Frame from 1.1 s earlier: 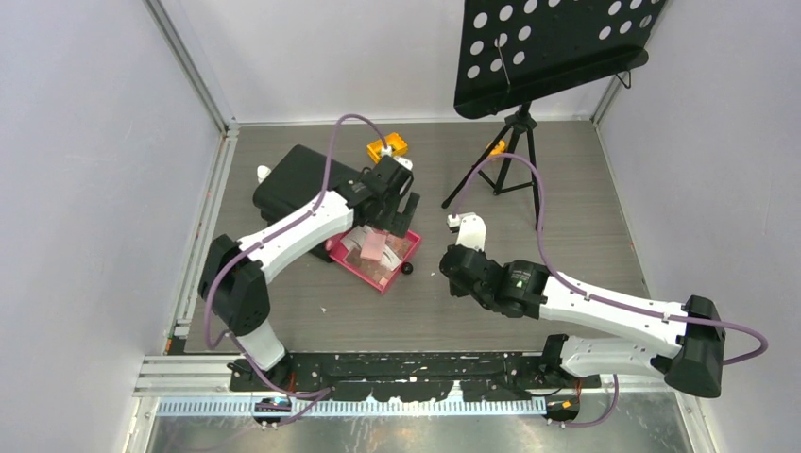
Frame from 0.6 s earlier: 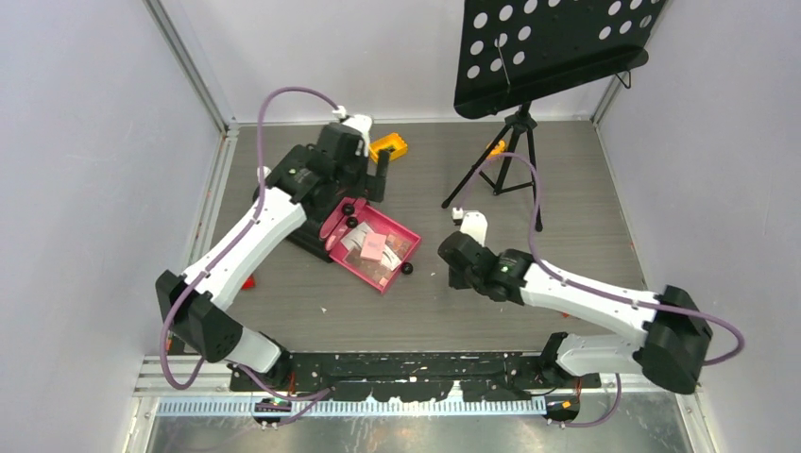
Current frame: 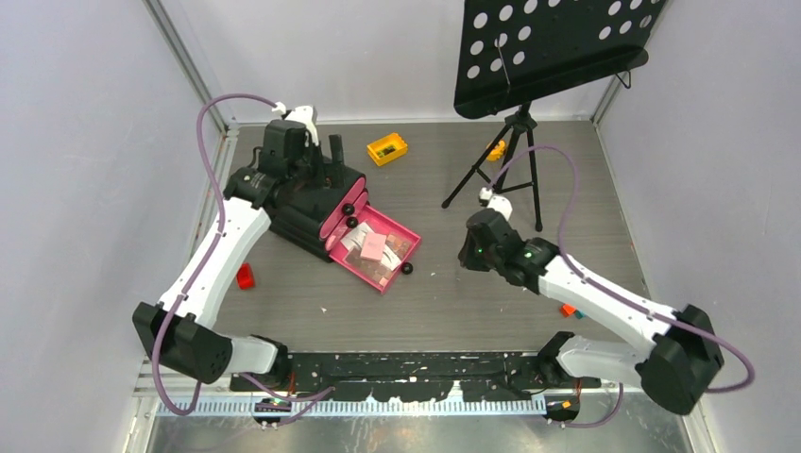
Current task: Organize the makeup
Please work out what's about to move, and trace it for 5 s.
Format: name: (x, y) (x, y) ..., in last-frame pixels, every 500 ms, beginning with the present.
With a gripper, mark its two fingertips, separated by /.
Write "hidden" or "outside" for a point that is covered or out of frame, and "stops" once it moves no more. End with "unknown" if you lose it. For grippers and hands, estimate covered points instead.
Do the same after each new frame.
pink makeup drawer with black knob: (373, 248) (373, 248) (373, 248) (373, 248) (373, 248) (373, 248) (361, 241) (346, 232) (331, 223) (323, 218) (322, 218)
robot's left gripper: (305, 174)/(344, 172) (286, 186)/(326, 187) (289, 164)/(328, 159) (315, 151)/(349, 139) (252, 152)/(285, 138) (272, 158)/(301, 147) (281, 157)/(307, 149) (285, 157)/(309, 149) stops
robot's right gripper: (461, 255)/(464, 256) (492, 249)/(494, 250) (458, 255)/(459, 256) (444, 259)/(446, 259) (433, 272)/(435, 273) (421, 264)/(422, 264) (398, 252)/(400, 253) (378, 243)/(380, 243) (360, 229)/(361, 229) (354, 227)/(355, 228) (371, 233)/(374, 234)

